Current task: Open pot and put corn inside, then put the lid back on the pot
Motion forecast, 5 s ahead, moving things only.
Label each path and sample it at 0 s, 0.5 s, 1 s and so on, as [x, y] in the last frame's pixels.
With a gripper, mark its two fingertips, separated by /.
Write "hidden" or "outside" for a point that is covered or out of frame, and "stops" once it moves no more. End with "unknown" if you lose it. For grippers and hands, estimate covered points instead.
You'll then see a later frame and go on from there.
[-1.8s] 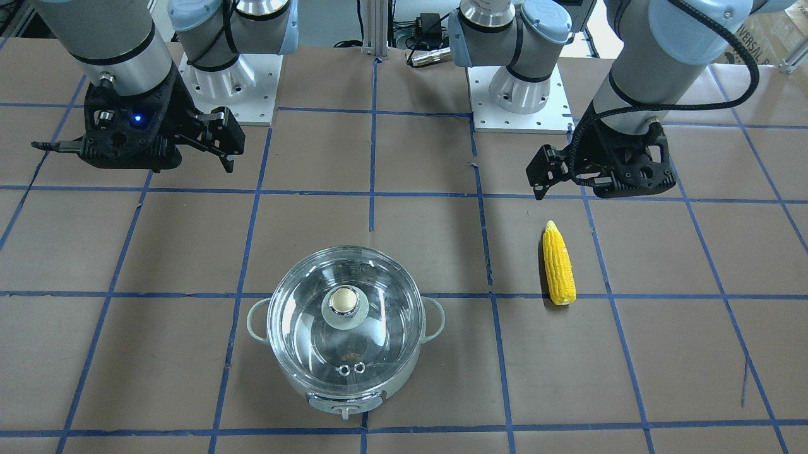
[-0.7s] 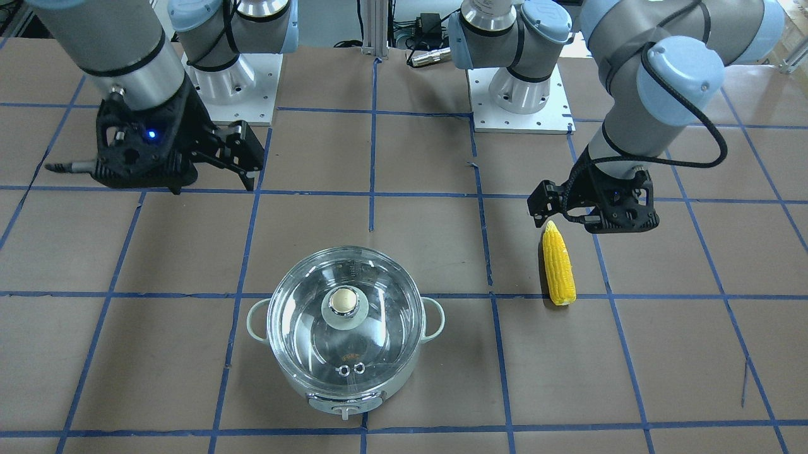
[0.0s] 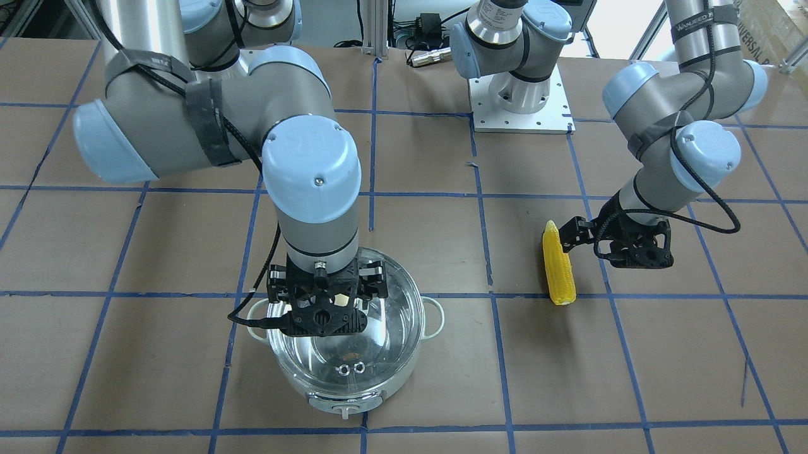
glass pot lid with knob: [346, 315] [346, 315] [346, 315] [347, 316] [348, 316] [274, 331] [183, 349] [114, 362] [92, 365] [87, 366] [85, 366]
yellow corn cob: [558, 264] [558, 264] [558, 264] [560, 263] [565, 262] [551, 252] [534, 239] [491, 244] [394, 286] [366, 305] [354, 324]
robot's left gripper: [609, 249]/[566, 249] [598, 259]/[555, 261] [590, 262]/[549, 265] [588, 269]/[548, 271] [578, 272]/[558, 274] [589, 265]/[578, 266] [593, 243]/[583, 245] [495, 251]/[483, 253] [411, 291]/[398, 292] [372, 315]/[359, 315] [368, 330]/[353, 330]
robot's right gripper: [361, 302]/[301, 304] [377, 310]/[320, 310] [369, 307]/[315, 308] [365, 300]/[327, 301] [363, 301]/[332, 303] [338, 299]/[304, 301] [208, 331]/[172, 332] [115, 345]/[80, 347] [98, 349]/[63, 352] [96, 349]/[61, 352] [92, 349]/[56, 352]

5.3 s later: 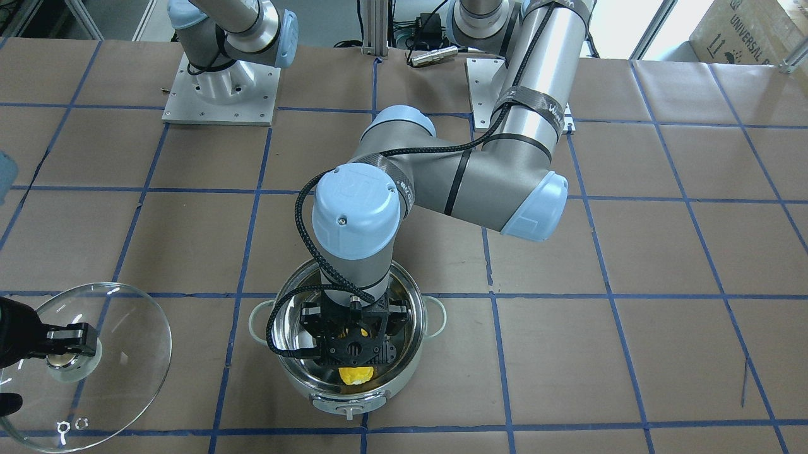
glass pot lid with knob: [83, 366] [103, 361] [122, 357] [232, 335] [328, 319] [345, 318] stops
robot's left gripper: [370, 341]/[343, 342] [402, 341]/[342, 341] [500, 310]/[438, 303] [576, 235]/[517, 229] [605, 205]/[546, 201] [620, 185]/[559, 183] [613, 190]/[553, 188] [594, 188]/[537, 186] [580, 192]/[524, 188] [579, 200]/[522, 196] [578, 190]/[521, 187]
robot's right gripper: [91, 349]/[56, 352] [92, 349]/[56, 352] [112, 339]/[74, 342] [251, 308]/[215, 309] [349, 300]/[316, 298] [373, 299]/[341, 298] [364, 303]/[333, 302] [364, 302]/[333, 301] [362, 302]/[331, 301] [363, 299]/[333, 297] [362, 305]/[331, 304]

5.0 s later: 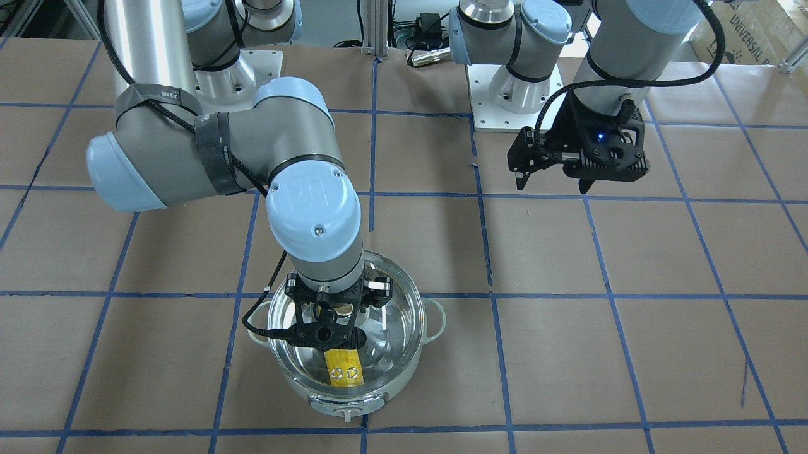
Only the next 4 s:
robot's right gripper: [362, 306]/[330, 304] [368, 315]/[310, 313] [286, 291]/[219, 294] [200, 174]/[126, 178] [212, 155]/[143, 159] [218, 172]/[148, 176] [223, 175]/[153, 180] [225, 175]/[156, 179] [227, 169]/[159, 172]

